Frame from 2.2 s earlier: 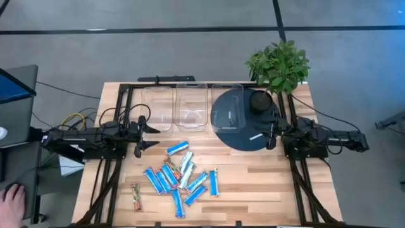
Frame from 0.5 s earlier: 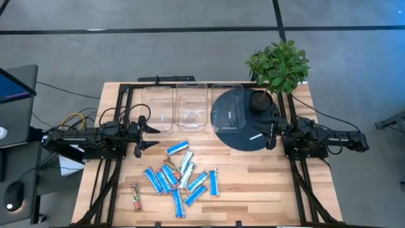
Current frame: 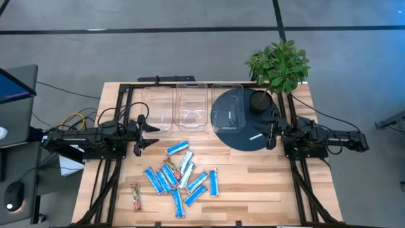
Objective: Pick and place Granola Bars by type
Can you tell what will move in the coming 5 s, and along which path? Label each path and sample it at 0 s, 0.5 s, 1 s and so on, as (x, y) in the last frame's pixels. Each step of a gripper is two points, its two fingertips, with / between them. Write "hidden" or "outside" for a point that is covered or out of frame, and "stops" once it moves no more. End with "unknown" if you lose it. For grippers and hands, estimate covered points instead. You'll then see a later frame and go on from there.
robot's left gripper: (161, 131)/(160, 140) (160, 127)/(160, 135) (158, 127)/(157, 137) (149, 150)/(144, 160) (151, 142)/(148, 154) (161, 151)/(157, 162) (165, 152)/(161, 162) stops
robot's right gripper: (253, 127)/(254, 121) (254, 124)/(254, 120) (262, 131)/(261, 125) (252, 135)/(251, 129) (227, 150)/(226, 143) (202, 150)/(201, 144) (205, 163)/(206, 157) (202, 174)/(202, 168) (201, 181)/(199, 175) (202, 182)/(199, 173) (202, 184)/(200, 177)

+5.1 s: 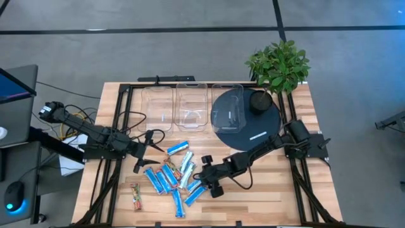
blue-backed granola bar with green front: (197, 182) (199, 179) (201, 174) (201, 162) (192, 120) (192, 105) (196, 116) stops
robot's left gripper: (165, 152)/(161, 163) (165, 152)/(161, 162) (165, 152)/(161, 162) (166, 145)/(164, 156) (166, 143)/(164, 154) (166, 143)/(164, 154) (166, 143)/(164, 154) (165, 149)/(163, 159) (168, 168)/(164, 179) (165, 176)/(161, 186) (158, 179)/(154, 189)
robot's right gripper: (202, 184)/(200, 177) (202, 181)/(201, 176) (201, 179)/(201, 177) (196, 162)/(196, 159) (194, 118)/(195, 117) (194, 109)/(195, 107) (192, 109)/(195, 104) (192, 126)/(193, 120) (208, 143)/(208, 137) (211, 149)/(210, 143) (211, 149)/(210, 143)

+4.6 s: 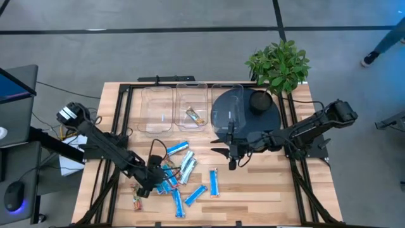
robot's left gripper: (161, 177)/(157, 187) (157, 178)/(153, 188) (152, 175)/(150, 186) (157, 176)/(154, 187) (155, 181)/(152, 191) (155, 181)/(152, 191) (153, 183)/(150, 191) (154, 182)/(151, 189) (155, 178)/(153, 185) stops

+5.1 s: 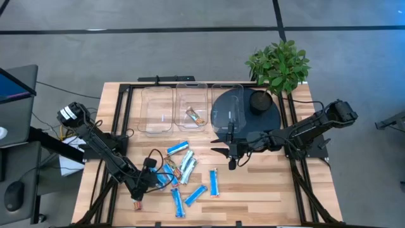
blue-backed granola bar with purple front: (154, 179) (160, 168) (158, 130) (157, 105) (163, 105) (160, 106) (158, 107) stops
robot's left gripper: (156, 182)/(155, 185) (164, 174)/(163, 177) (158, 125)/(160, 127) (150, 103)/(152, 104) (161, 101)/(163, 103) (159, 99)/(162, 103) (156, 100)/(159, 106) (168, 134)/(168, 142) (175, 161)/(172, 168) (171, 165)/(168, 172) (160, 168)/(158, 176)
robot's right gripper: (211, 149)/(210, 143) (211, 149)/(210, 143) (211, 149)/(210, 143) (211, 149)/(210, 143) (211, 149)/(211, 144) (211, 149)/(211, 144) (211, 149)/(211, 144) (211, 149)/(211, 144) (210, 150)/(210, 144) (205, 172)/(204, 166) (200, 177)/(201, 171)

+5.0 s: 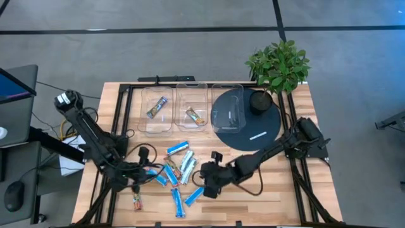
robot's left gripper: (160, 168)/(158, 176) (149, 175)/(147, 182) (145, 178)/(143, 185) stops
robot's right gripper: (200, 177)/(201, 171) (194, 179)/(196, 174) (204, 180)/(207, 175) (178, 168)/(179, 163) (171, 170)/(172, 165) (171, 168)/(172, 163) (172, 170)/(175, 161) (175, 175)/(177, 167) (175, 176)/(176, 168) (175, 174)/(176, 169) (175, 172)/(176, 167)

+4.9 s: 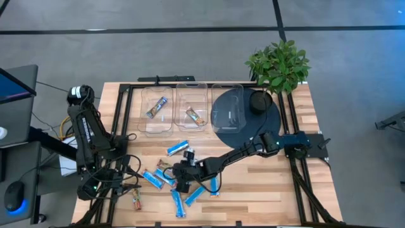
green and red granola bar: (168, 168) (168, 168) (161, 170) (180, 173) (193, 186) (192, 183) stops
silver granola bar: (189, 161) (189, 163) (189, 166) (191, 170) (201, 177) (201, 174) (200, 172) stops
silver granola bar: (192, 171) (193, 171) (194, 171) (197, 173) (208, 179) (208, 179) hidden hidden hidden hidden hidden
robot's right gripper: (175, 172)/(176, 168) (173, 174)/(174, 169) (168, 177)/(170, 172) (185, 182)/(187, 177) (200, 191)/(202, 186) (198, 190)/(200, 184) (192, 192)/(194, 182) (190, 189)/(192, 180) (190, 190)/(192, 181) (191, 187)/(192, 181) (189, 187)/(190, 183)

